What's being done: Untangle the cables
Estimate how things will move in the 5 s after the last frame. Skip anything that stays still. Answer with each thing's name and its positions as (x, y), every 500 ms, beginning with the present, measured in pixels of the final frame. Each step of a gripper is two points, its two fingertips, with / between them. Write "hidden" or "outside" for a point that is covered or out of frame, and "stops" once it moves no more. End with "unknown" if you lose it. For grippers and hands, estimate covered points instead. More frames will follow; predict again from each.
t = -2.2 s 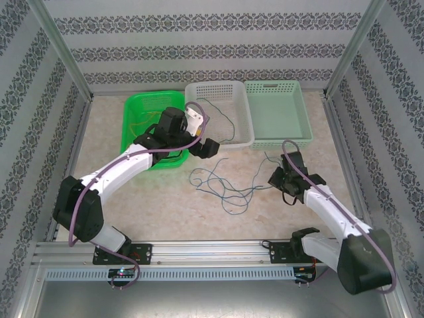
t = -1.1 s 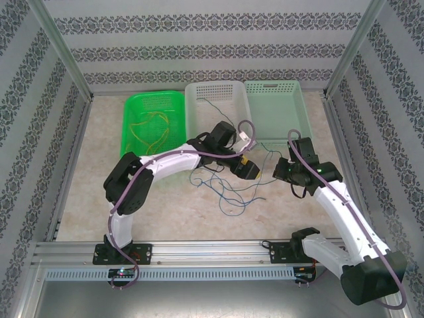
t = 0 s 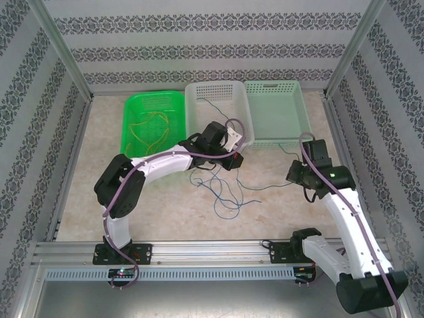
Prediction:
green cable: (272, 175) (273, 154) (263, 149) (251, 148) (238, 150) (226, 157) (217, 163) (211, 167) (217, 164) (225, 158) (238, 148)
robot's left gripper: (243, 162)/(243, 162) (243, 165)/(244, 166) (235, 154)/(251, 163) (203, 146)/(222, 152) (222, 121)/(233, 126) (229, 117)/(234, 120) (232, 119)/(232, 119) (230, 122)/(230, 122) (213, 112)/(228, 118) (206, 120)/(222, 126) (218, 146)/(227, 151)
robot's right gripper: (298, 173)/(298, 174) (297, 152)/(298, 152) (291, 136)/(291, 136) (290, 133)/(290, 133) (259, 135)/(259, 135) (241, 140)/(241, 140) (232, 151)/(232, 150) (215, 158)/(215, 158) (226, 161)/(226, 161) (235, 154)/(235, 154) (246, 143)/(247, 143)

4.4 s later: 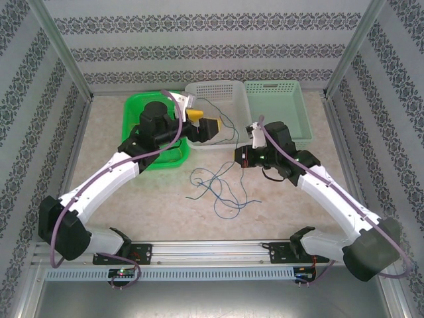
green cable: (222, 160) (235, 150) (248, 140) (258, 134) (265, 134) (263, 134) (262, 134) (259, 131) (246, 119) (231, 107) (225, 119)
robot's left gripper: (203, 114)/(220, 121) (217, 142)/(227, 147) (224, 155)/(231, 160) (231, 164)/(233, 166) (237, 169)/(238, 170) (236, 169)/(236, 169) (239, 171)/(239, 171) (217, 160)/(234, 171) (169, 129)/(194, 137) (165, 133)/(189, 139) (164, 135)/(188, 140)
robot's right gripper: (233, 155)/(234, 155) (244, 146)/(245, 146) (258, 136)/(258, 136) (265, 133)/(266, 133) (270, 129)/(270, 129) (267, 128)/(267, 128) (264, 126)/(264, 126) (265, 123)/(265, 123) (254, 106)/(254, 107) (235, 100)/(236, 100) (230, 112)/(231, 112)

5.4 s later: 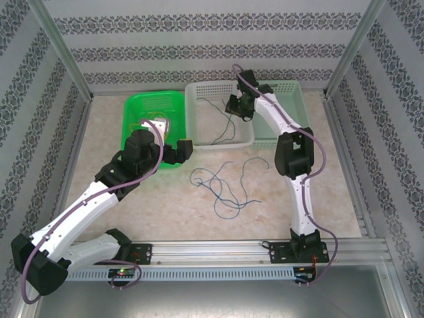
medium blue cable: (246, 182) (246, 182) (246, 182) (246, 182) (246, 182) (247, 179) (259, 158) (274, 123) (284, 99) (278, 103) (278, 120)
short blue cable: (229, 197) (229, 197) (229, 197) (229, 197) (229, 197) (228, 193) (225, 185) stops
robot's left gripper: (166, 137)/(190, 141) (166, 141)/(189, 145) (173, 149)/(195, 152) (166, 149)/(188, 149) (163, 149)/(185, 148) (165, 151)/(187, 150) (170, 151)/(191, 150) stops
robot's right gripper: (230, 111)/(235, 113) (223, 110)/(235, 113) (230, 166)/(241, 165) (225, 202)/(236, 196) (227, 207)/(230, 205) (232, 185)/(232, 185) (252, 146)/(253, 146) (276, 102)/(277, 102) (281, 67)/(281, 66) (270, 81)/(271, 81) (265, 113)/(273, 111)

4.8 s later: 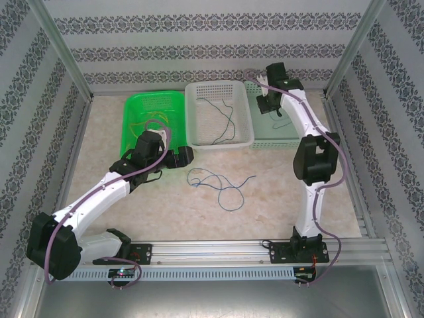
long blue cable: (216, 187) (216, 187) (216, 187) (216, 187) (216, 187) (218, 186) (225, 174) (237, 160) (256, 131) (250, 114) (247, 110)
robot's left gripper: (170, 155)/(191, 153) (170, 155)/(191, 153) (171, 156)/(191, 153) (171, 157)/(192, 155) (171, 157)/(192, 155) (171, 157)/(192, 155) (172, 157)/(192, 155) (192, 154)/(210, 156) (214, 152)/(230, 162) (222, 144)/(236, 155) (234, 145)/(246, 159)
robot's right gripper: (266, 106)/(267, 106) (266, 107)/(282, 105) (245, 131)/(261, 129) (238, 188)/(251, 188) (237, 200)/(248, 199) (243, 198)/(243, 198) (252, 173)/(253, 173) (264, 157)/(264, 157) (275, 117)/(276, 117) (272, 99)/(273, 99) (265, 94)/(265, 94)

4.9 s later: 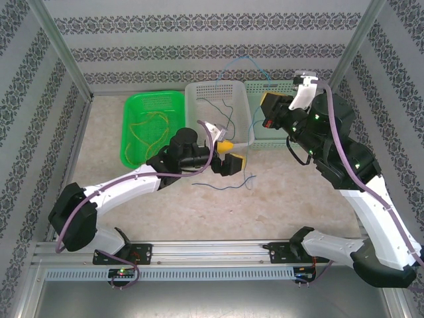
long blue cable: (247, 110) (246, 110) (245, 111) (249, 104) (261, 91) (271, 88) (275, 89) (278, 91) (292, 81) (302, 69) (289, 71)
robot's left gripper: (234, 146)/(246, 160) (229, 141)/(241, 154) (234, 142)/(242, 154) (252, 152)/(254, 157) (248, 164)/(249, 166) (245, 173)/(246, 174) (239, 182)/(240, 183) (234, 187)/(234, 187) (228, 184)/(229, 185) (217, 182)/(227, 190) (213, 180)/(225, 190)
robot's right gripper: (264, 95)/(265, 95) (267, 93)/(267, 93) (265, 93)/(266, 93) (263, 92)/(264, 93) (286, 69)/(286, 69) (297, 64)/(298, 64) (302, 63)/(303, 63) (307, 63)/(307, 63) (325, 60)/(325, 60) (327, 45)/(328, 45) (313, 43)/(313, 43)

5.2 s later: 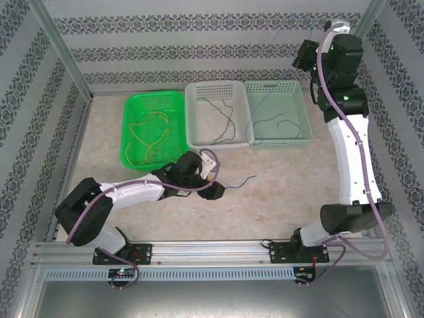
long blue cable: (280, 74) (288, 67) (285, 87) (278, 112) (275, 123) stops
short blue cable: (225, 185) (225, 185) (225, 185) (225, 185) (225, 185) (225, 185) (224, 186) (228, 177) (253, 151) (282, 116) (268, 119)
robot's left gripper: (212, 181)/(224, 190) (211, 181)/(223, 191) (211, 181)/(223, 190) (210, 181)/(223, 190) (208, 181)/(221, 190) (213, 181)/(222, 192) (202, 187)/(207, 197) (209, 194)/(209, 194) (238, 165)/(238, 165) (276, 127)/(276, 127) (268, 118)/(274, 119)
robot's right gripper: (307, 43)/(307, 43) (310, 41)/(310, 41) (303, 62)/(303, 62) (288, 103)/(289, 103) (281, 102)/(299, 107) (277, 129)/(295, 135) (280, 140)/(298, 147) (287, 145)/(306, 153) (300, 152)/(317, 164) (296, 161)/(310, 174) (293, 165)/(306, 177)

